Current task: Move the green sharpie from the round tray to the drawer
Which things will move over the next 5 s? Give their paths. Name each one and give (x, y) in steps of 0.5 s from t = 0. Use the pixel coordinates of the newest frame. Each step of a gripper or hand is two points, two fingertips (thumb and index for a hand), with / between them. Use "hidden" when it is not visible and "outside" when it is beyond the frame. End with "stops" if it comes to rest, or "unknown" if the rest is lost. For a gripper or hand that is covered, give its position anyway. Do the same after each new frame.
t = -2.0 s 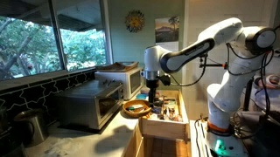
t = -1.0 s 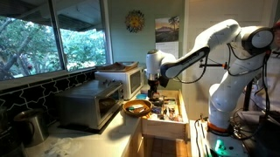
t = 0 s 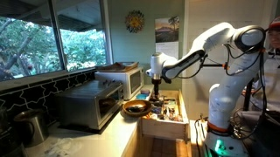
human hand: (256, 90)/(253, 93) (259, 89)/(255, 93) (262, 97)/(260, 102) (261, 82)/(259, 87) (266, 92)/(265, 98) (262, 86)/(262, 91) (262, 90)/(262, 95) (261, 92)/(260, 98) (262, 92)/(262, 98) (264, 91)/(264, 97) (263, 84)/(262, 89)
gripper: (156, 90)/(156, 97) (154, 89)/(155, 95) (150, 89)/(152, 95) (146, 93)/(148, 98) (142, 94)/(144, 99) (139, 98)/(141, 103) (137, 98)/(140, 103) (136, 104)/(137, 107) (135, 105)/(136, 108) (133, 107)/(134, 109) (136, 109)/(138, 111)

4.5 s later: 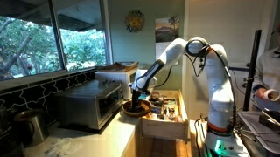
green sharpie: (136, 108) (137, 108) (138, 107) (141, 106) (148, 99) (157, 97) (169, 97) (173, 93) (172, 93) (172, 93) (173, 96)
human hand: (264, 92)/(264, 98) (263, 84)/(262, 90) (263, 77)/(260, 82) (263, 72)/(259, 76) (263, 74)/(261, 78) outside (259, 78)/(256, 83) (248, 86)/(245, 90) (243, 86)/(240, 90) stops
gripper: (133, 107)/(134, 109) (136, 108)/(137, 110) (139, 109)/(140, 111) (138, 105)/(139, 106) (146, 96)/(147, 97) (155, 96)/(155, 98) (173, 96)/(173, 98) (173, 94)/(173, 95) (173, 91)/(173, 93) (173, 93)/(173, 95) (176, 93)/(176, 95)

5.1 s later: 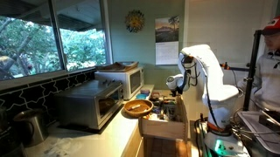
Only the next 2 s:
green sharpie: (173, 96) (173, 97) (172, 98) (170, 101) (168, 104)
human hand: (242, 85)/(239, 89) (242, 85)/(239, 89) (242, 84)/(238, 88) (242, 90)/(240, 93) (242, 91)/(240, 95)
gripper: (176, 94)/(175, 95) (174, 93)/(174, 95) (173, 92)/(173, 93) (169, 93)/(169, 94) (170, 97)/(170, 99)

